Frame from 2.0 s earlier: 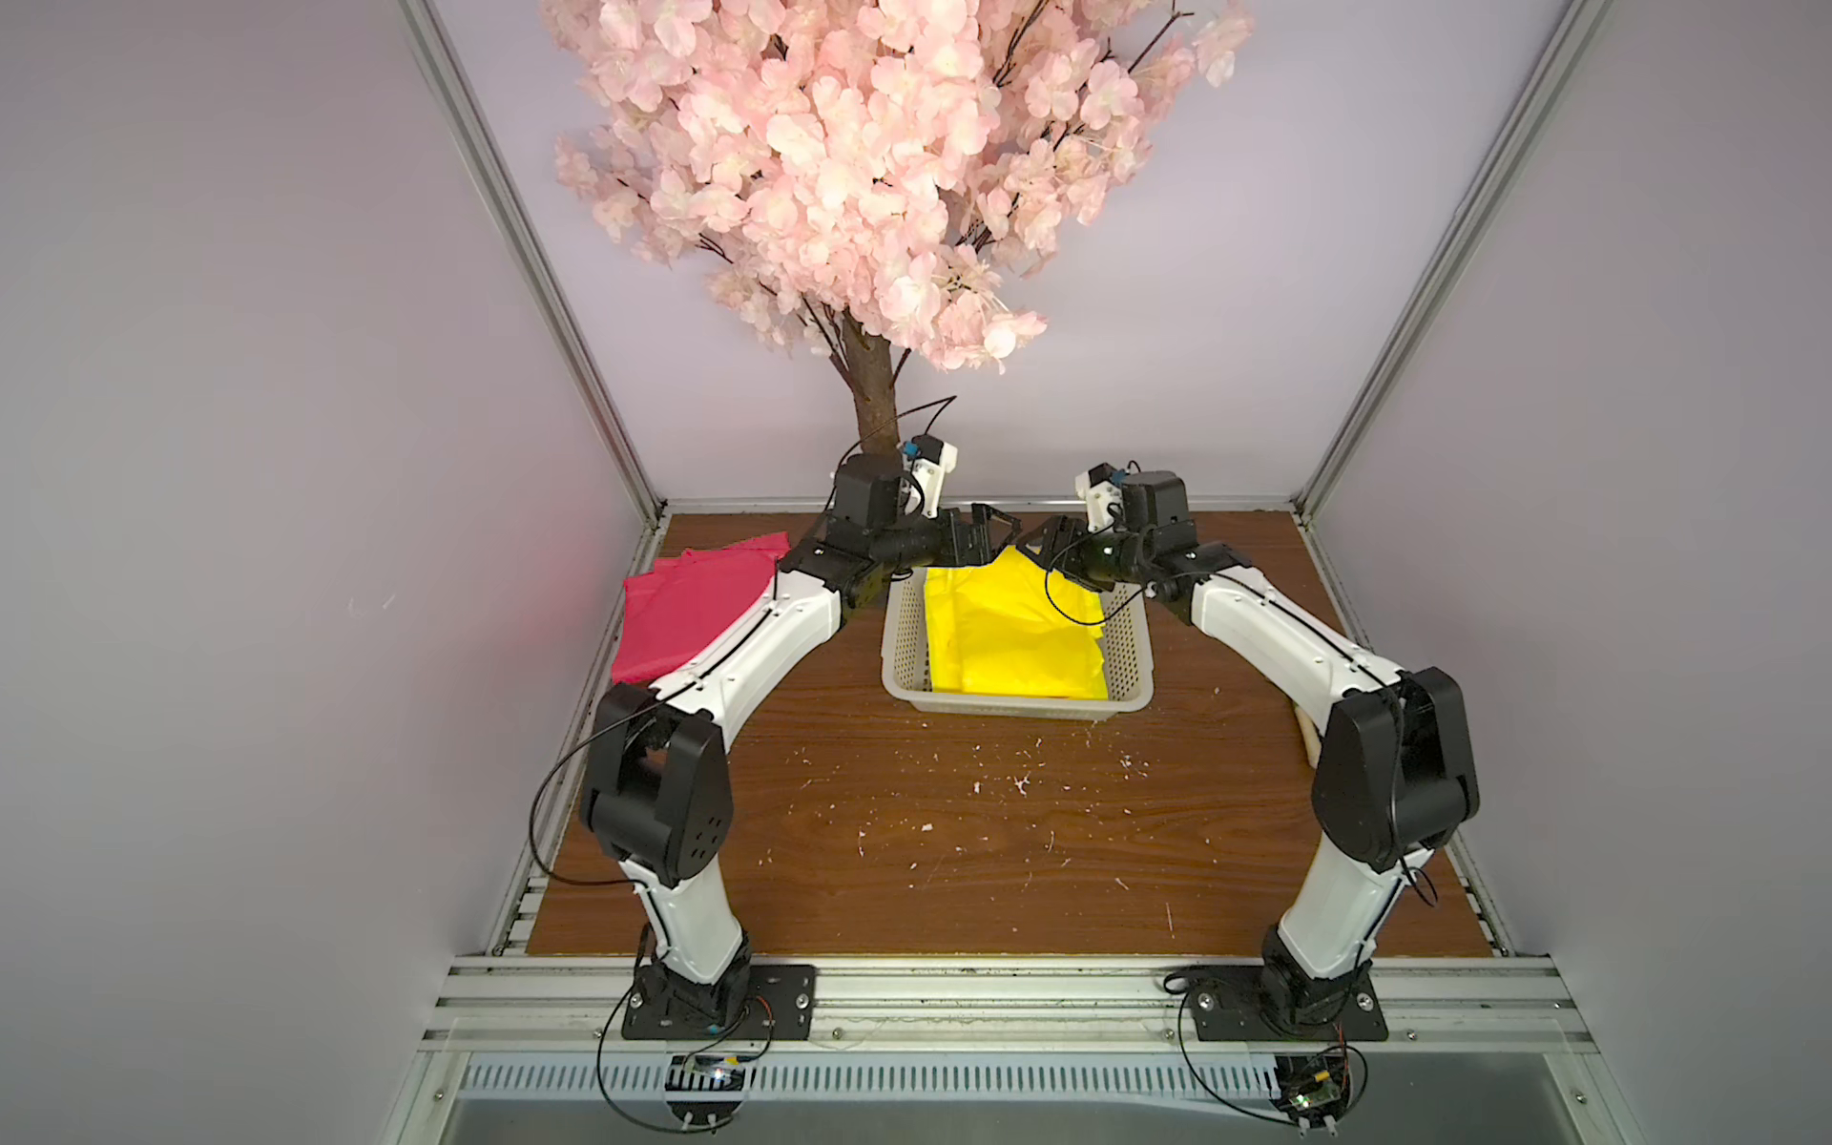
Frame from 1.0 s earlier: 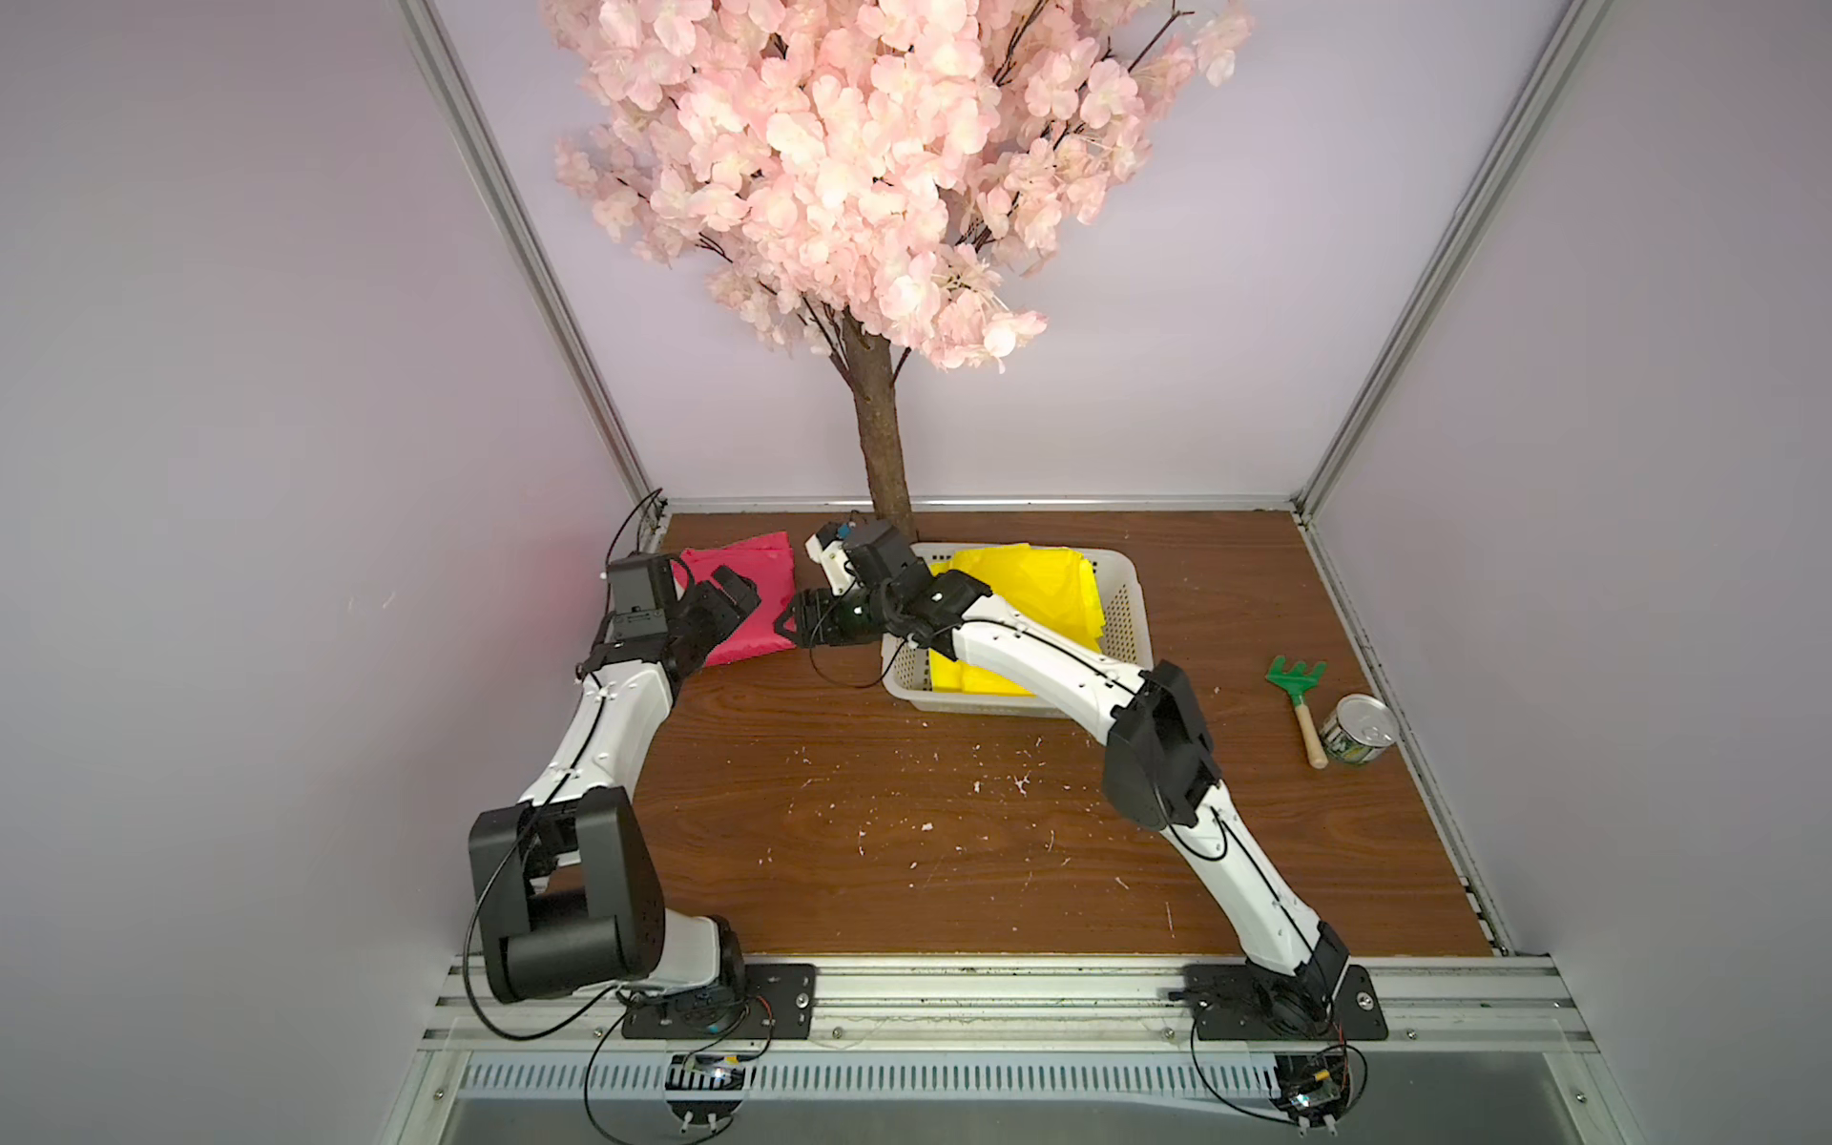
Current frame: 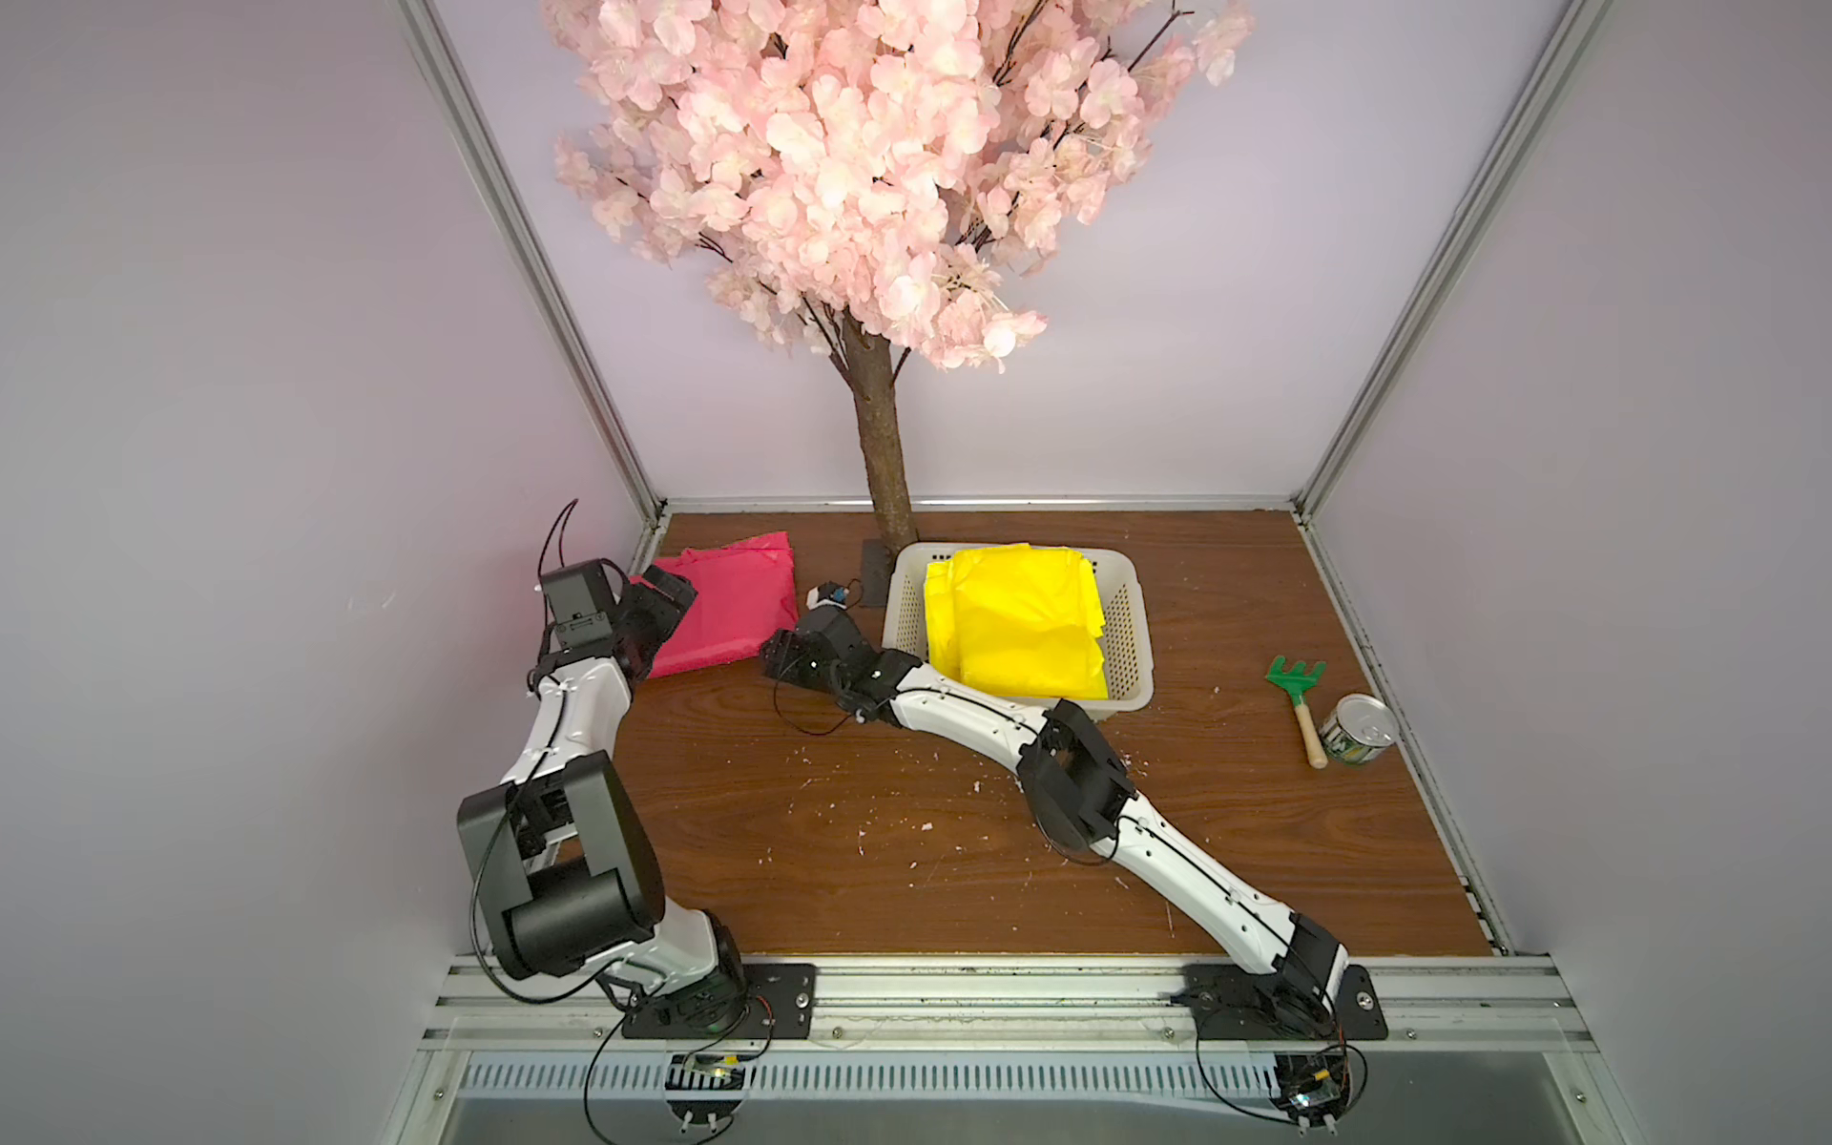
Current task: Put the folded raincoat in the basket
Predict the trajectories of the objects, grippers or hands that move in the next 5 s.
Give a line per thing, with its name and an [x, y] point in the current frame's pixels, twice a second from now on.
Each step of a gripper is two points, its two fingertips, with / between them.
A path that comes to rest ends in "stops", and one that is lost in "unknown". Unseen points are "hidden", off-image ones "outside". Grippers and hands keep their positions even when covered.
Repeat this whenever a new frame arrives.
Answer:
folded pink raincoat: [713, 604] [715, 601] [724, 618] [753, 684] stops
robot's left gripper: [651, 637]/[685, 581] [655, 643]/[688, 587] [655, 635]/[689, 579] [663, 650]/[701, 595] [659, 681]/[704, 626] [659, 705]/[706, 649] stops
robot's right gripper: [760, 645]/[795, 654] [782, 639]/[782, 639] [783, 645]/[783, 645] [828, 726]/[831, 725] [824, 729]/[864, 723] [797, 714]/[834, 710] [827, 731]/[868, 728] [814, 725]/[853, 732] [803, 735]/[846, 740] [805, 739]/[849, 745] [815, 732]/[834, 735]

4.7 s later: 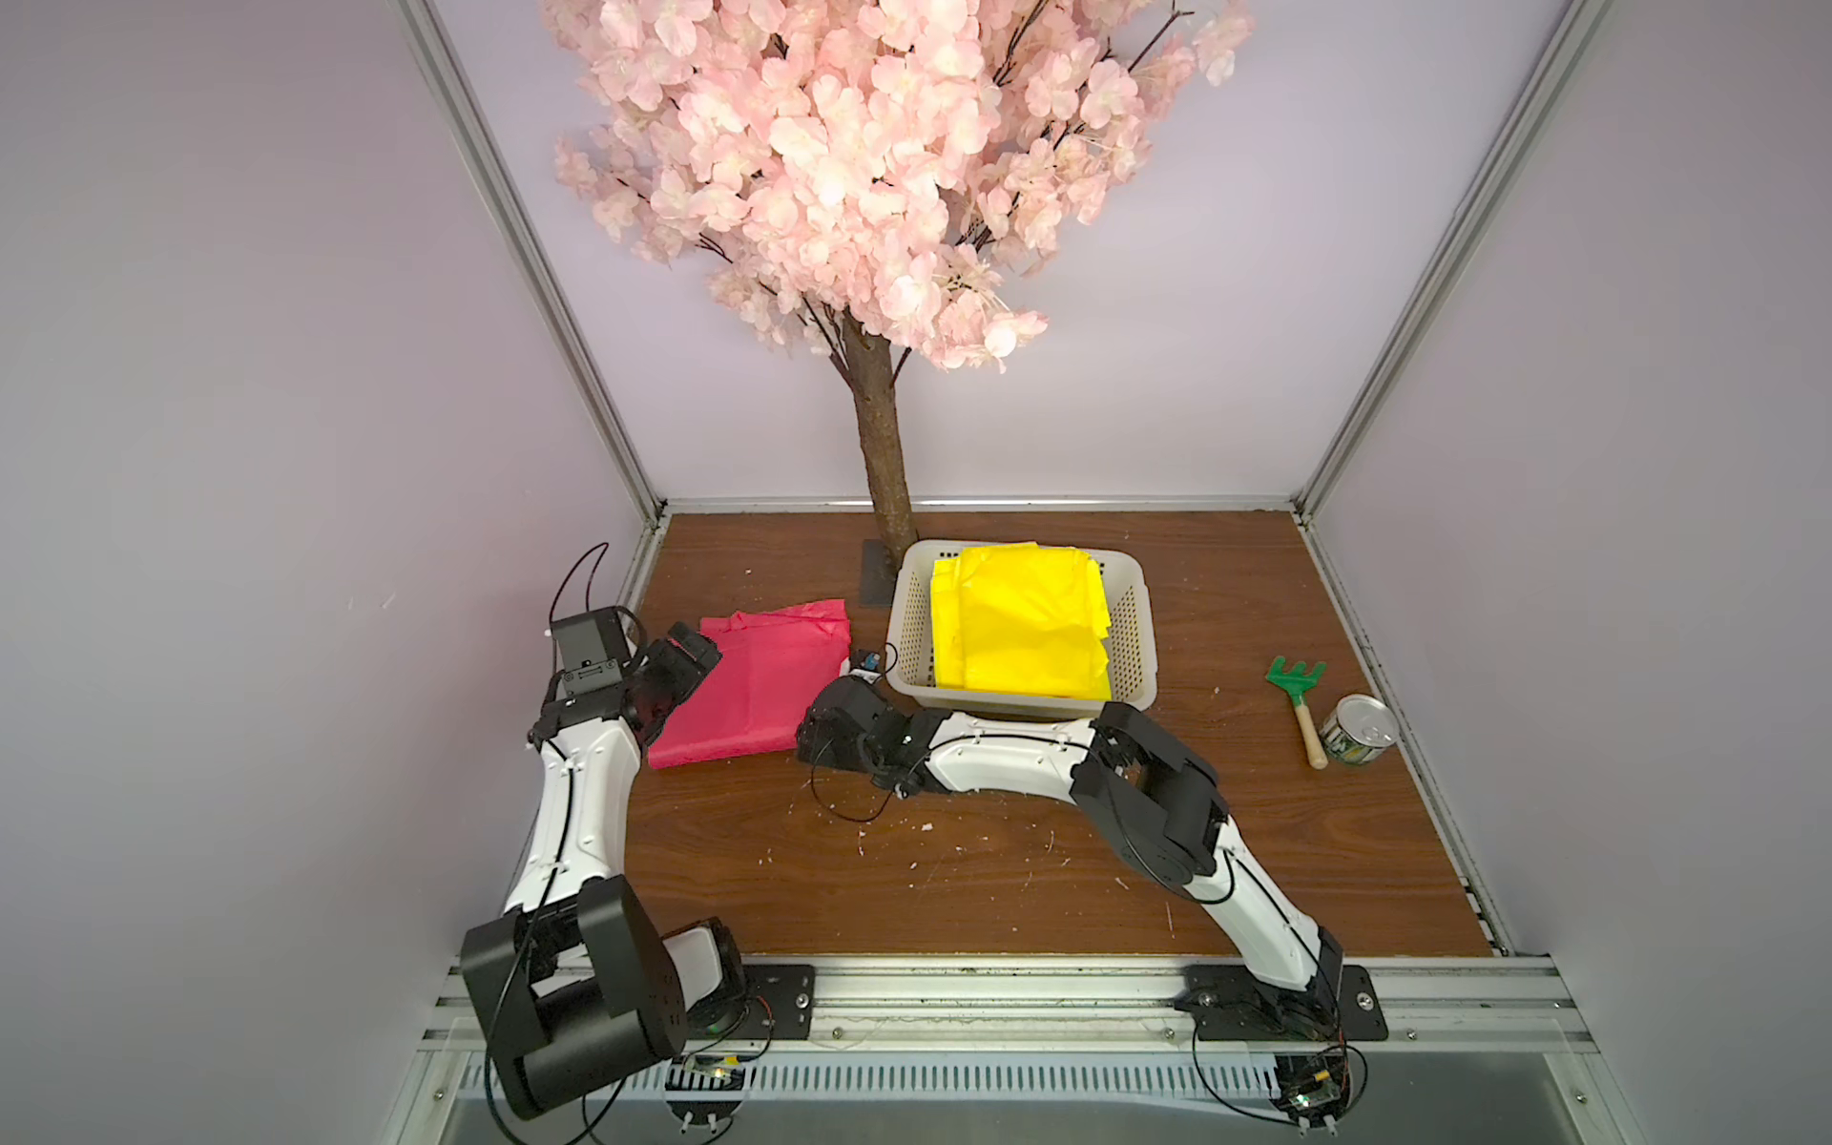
folded pink raincoat: [753, 684] [753, 682] [751, 664] [767, 638] [785, 623] [787, 621] [786, 621] [783, 621] [771, 607] [753, 565] [786, 560]
robot's left gripper: [668, 699]/[713, 643] [669, 702]/[714, 646] [672, 704]/[716, 649] [676, 714]/[721, 658] [711, 739]/[741, 678] [735, 717]/[744, 655] [733, 706]/[737, 646] [725, 669]/[725, 631] [720, 639]/[720, 638] [686, 577]/[686, 575] [713, 554]/[713, 552]
robot's right gripper: [798, 731]/[840, 737] [825, 733]/[825, 733] [787, 679]/[787, 679] [818, 620]/[818, 620] [826, 617]/[826, 617] [821, 617]/[821, 617] [819, 619]/[819, 619] [819, 619]/[819, 619] [811, 606]/[811, 606] [796, 557]/[796, 557] [829, 556]/[829, 556]

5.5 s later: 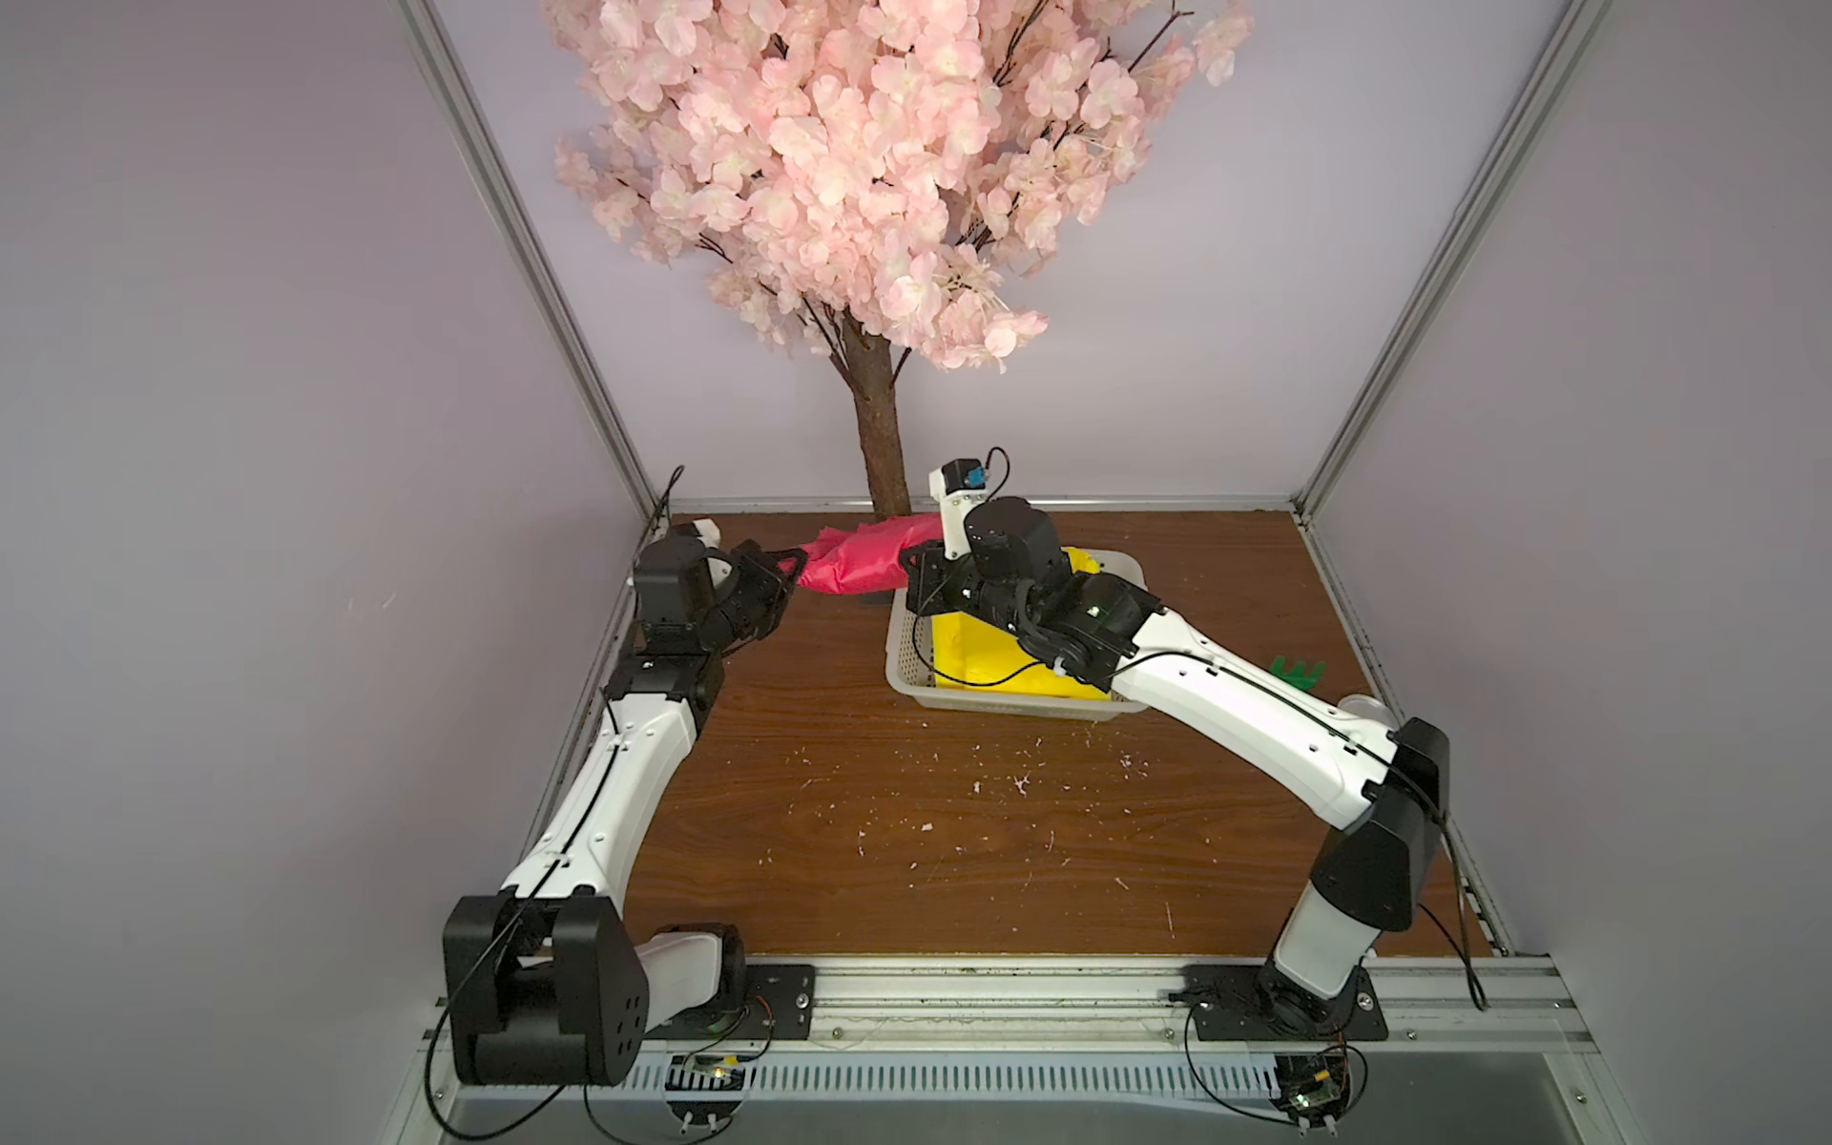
folded pink raincoat: [870, 555] [960, 572] [1010, 591] [1021, 609] [1016, 618] stops
robot's left gripper: [803, 555]/[804, 553] [919, 549]/[919, 547] [946, 603]/[953, 594] [927, 640]/[964, 598] [885, 629]/[932, 590] [973, 597]/[1015, 566] [973, 646]/[1012, 616] [1001, 532]/[1042, 508] [980, 611]/[1019, 588] [976, 589]/[1019, 568] [976, 650]/[1022, 633]
robot's right gripper: [899, 555]/[899, 555] [1014, 577]/[1014, 577] [1064, 642]/[1064, 642] [1076, 673]/[1093, 676] [1080, 640]/[1121, 648] [1018, 642]/[1053, 647] [1044, 655]/[1076, 665] [1042, 558]/[1072, 570] [1029, 607]/[1057, 619] [1035, 598]/[1064, 608] [1036, 655]/[1065, 663]

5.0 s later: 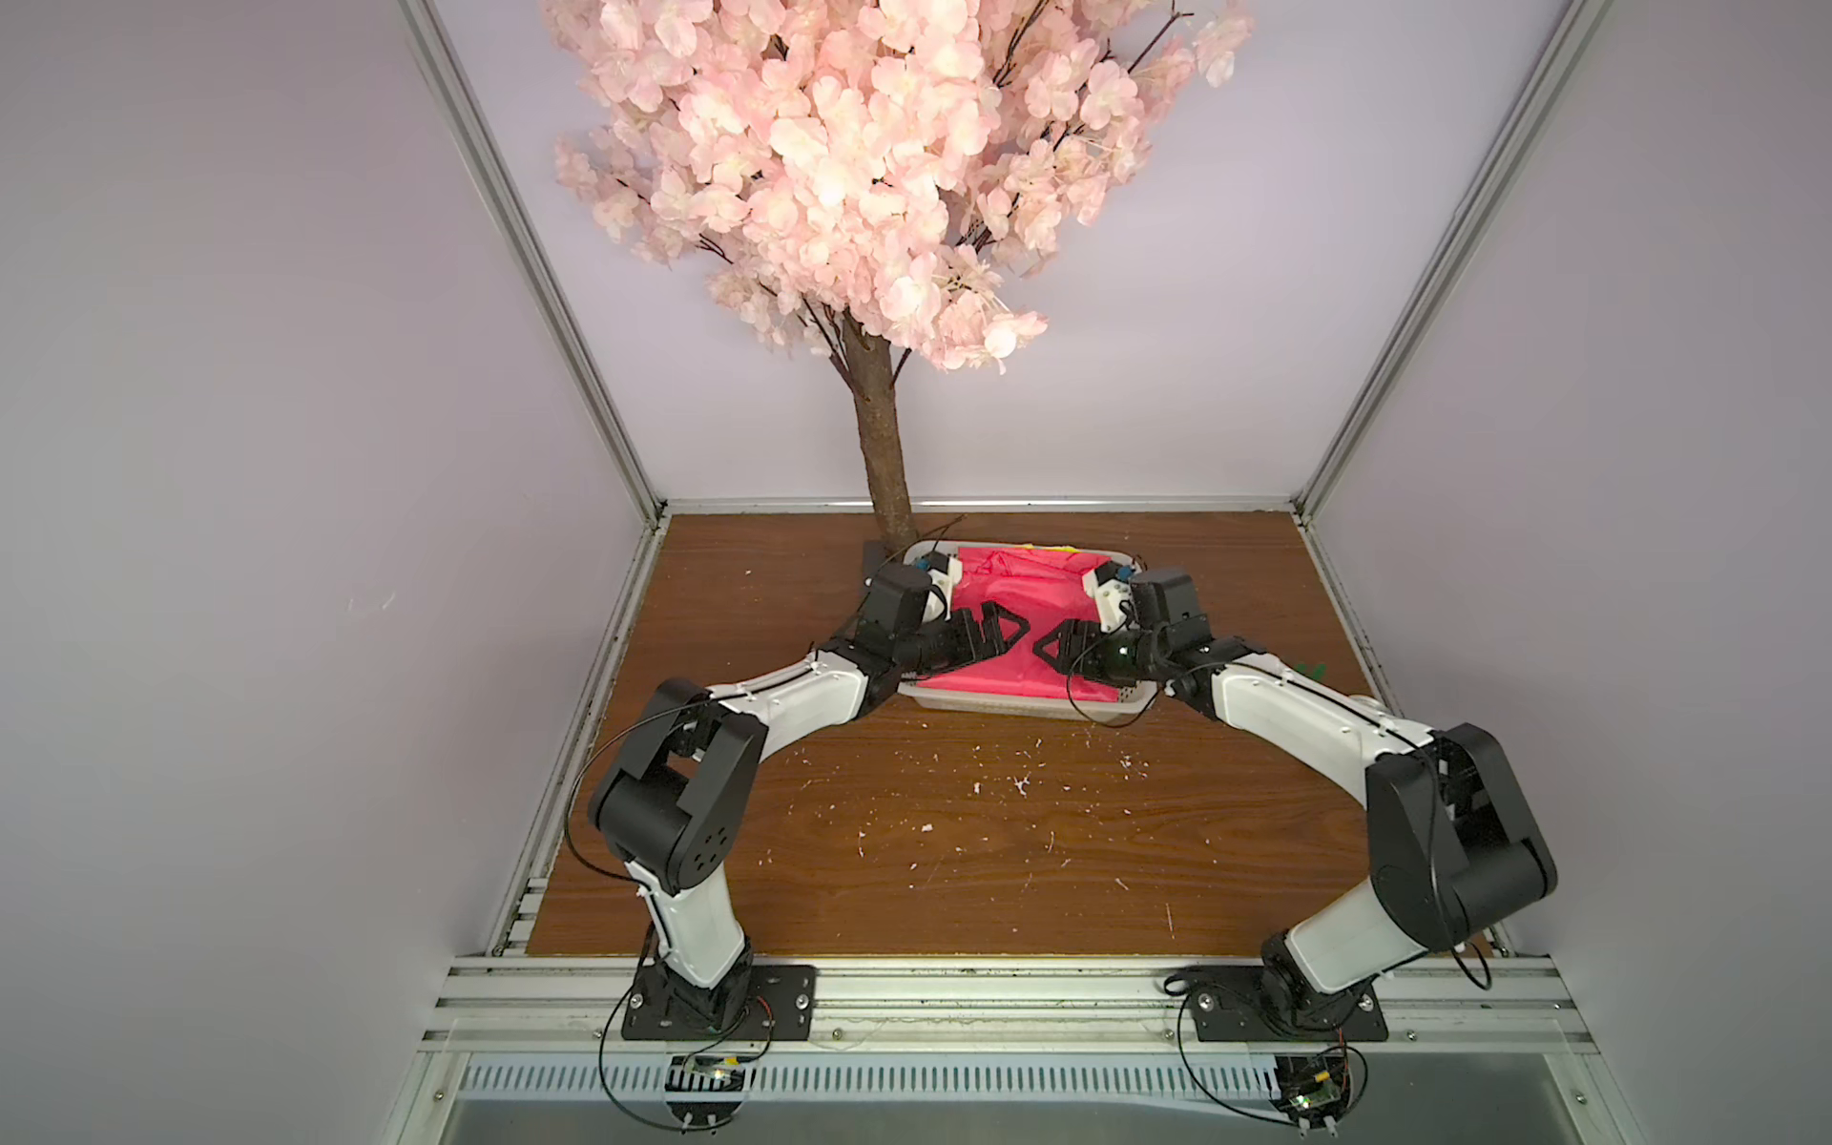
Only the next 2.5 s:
robot's left gripper: [979, 639]/[1025, 623] [977, 617]/[1026, 603] [861, 536]/[932, 530] [668, 651]/[742, 623] [659, 667]/[732, 642] [691, 677]/[762, 663]
robot's right gripper: [1036, 646]/[1065, 655] [1033, 635]/[1063, 643] [1137, 538]/[1196, 552] [1219, 628]/[1291, 650] [1225, 671]/[1298, 689] [1205, 668]/[1276, 678]

